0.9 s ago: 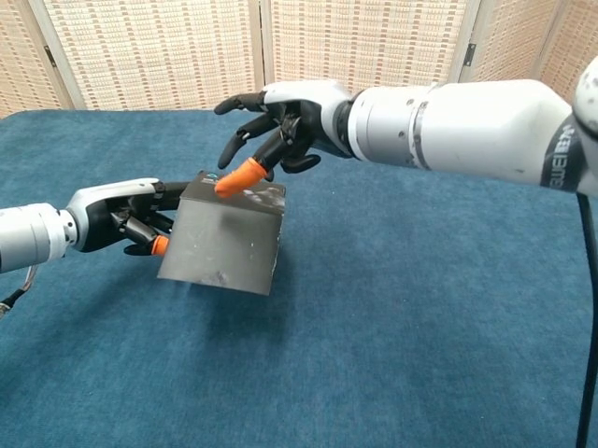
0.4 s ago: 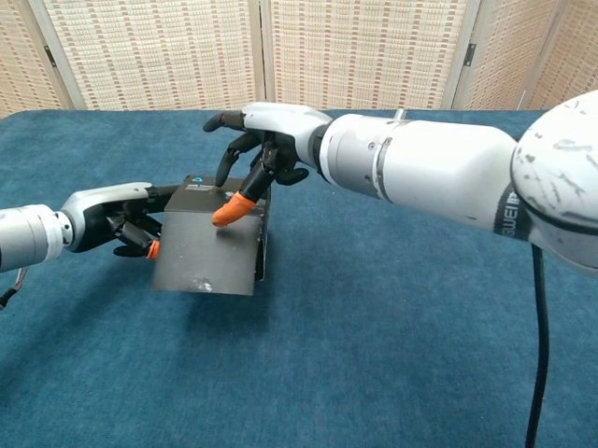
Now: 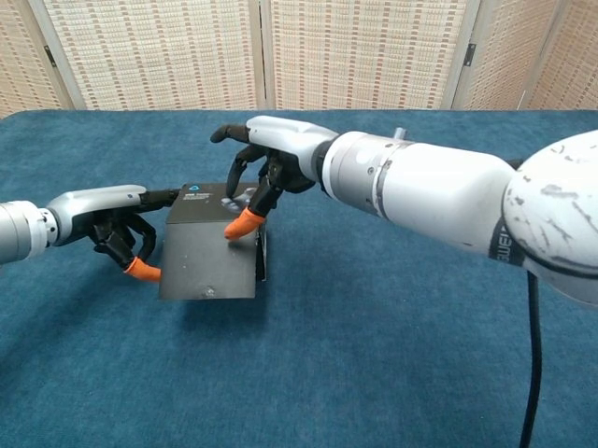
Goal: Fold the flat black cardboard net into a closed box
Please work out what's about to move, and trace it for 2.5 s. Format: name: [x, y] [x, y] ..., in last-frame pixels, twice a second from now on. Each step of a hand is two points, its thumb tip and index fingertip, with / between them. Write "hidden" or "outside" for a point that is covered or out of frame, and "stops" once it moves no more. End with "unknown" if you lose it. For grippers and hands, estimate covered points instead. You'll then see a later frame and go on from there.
left robot hand: [166, 277]/[192, 196] [114, 236]/[150, 150] [96, 228]/[135, 138] [92, 227]/[131, 136] [63, 214]/[93, 117] [3, 190]/[21, 83]
right robot hand: [226, 235]/[212, 140] [233, 249]/[196, 158] [239, 256]/[214, 213] [242, 246]/[210, 202] [294, 208]/[243, 124] [413, 158]/[373, 42]

